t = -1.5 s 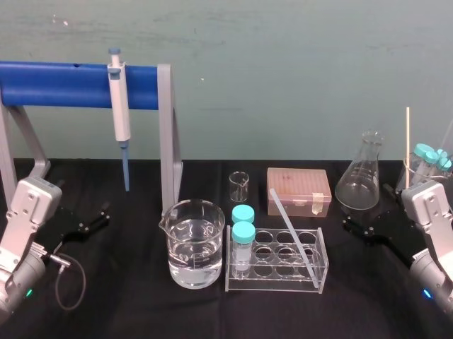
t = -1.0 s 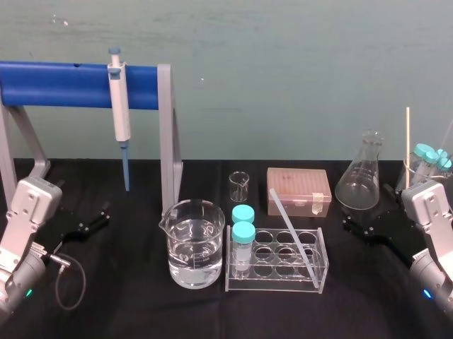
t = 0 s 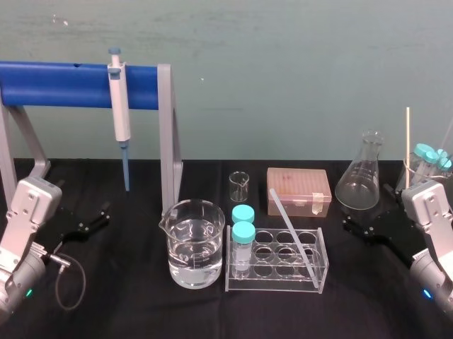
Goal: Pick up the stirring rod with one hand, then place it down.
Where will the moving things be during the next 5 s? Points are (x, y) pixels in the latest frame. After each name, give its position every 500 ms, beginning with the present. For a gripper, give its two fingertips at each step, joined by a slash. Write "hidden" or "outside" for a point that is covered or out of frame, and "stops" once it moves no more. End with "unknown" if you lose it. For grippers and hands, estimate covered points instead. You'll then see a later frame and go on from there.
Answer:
translucent white stirring rod: (295, 239) (295, 239) (295, 239) (295, 239) (295, 239) (295, 239) (296, 237) (298, 232) (300, 227) (305, 219) (313, 200)
robot's right gripper: (343, 208)/(381, 188) (332, 195)/(369, 177) (294, 210)/(324, 185) (274, 229)/(301, 201) (262, 225)/(289, 196) (259, 224)/(287, 196) (262, 220)/(283, 198) (269, 214)/(278, 205) (274, 209)/(277, 206) (288, 192)/(291, 190) (297, 179)/(300, 176)

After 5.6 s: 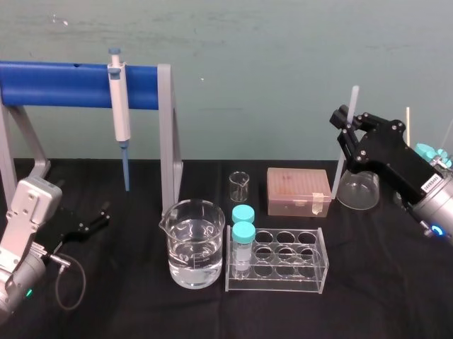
translucent white stirring rod: (344, 143) (344, 142) (342, 144) (341, 146) (341, 147) (341, 147) (340, 148) (340, 148) (339, 149) (334, 164) (328, 184)
robot's right gripper: (333, 113)/(337, 110) (334, 112)/(337, 109) (331, 115)/(334, 112) (330, 116)/(334, 114) (331, 118)/(334, 115) (331, 118)/(334, 116) (330, 118)/(333, 116) (328, 119)/(332, 116) (328, 119)/(332, 117) (322, 130)/(325, 128) (318, 160)/(321, 157)

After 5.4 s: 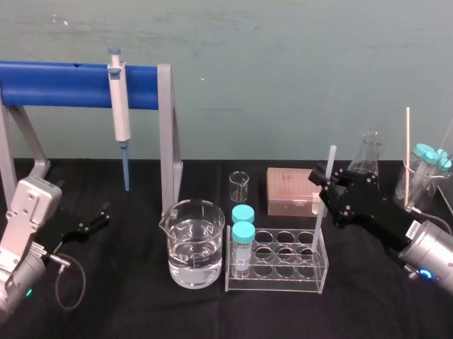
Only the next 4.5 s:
translucent white stirring rod: (323, 199) (318, 211) (311, 227) (308, 233) (306, 233) (297, 236) stops
robot's right gripper: (311, 171)/(314, 168) (306, 183)/(308, 180) (296, 203)/(299, 200) (295, 207)/(298, 205) (293, 209)/(298, 203) (285, 213)/(302, 196) (323, 183)/(359, 167) (325, 205)/(361, 194) stops

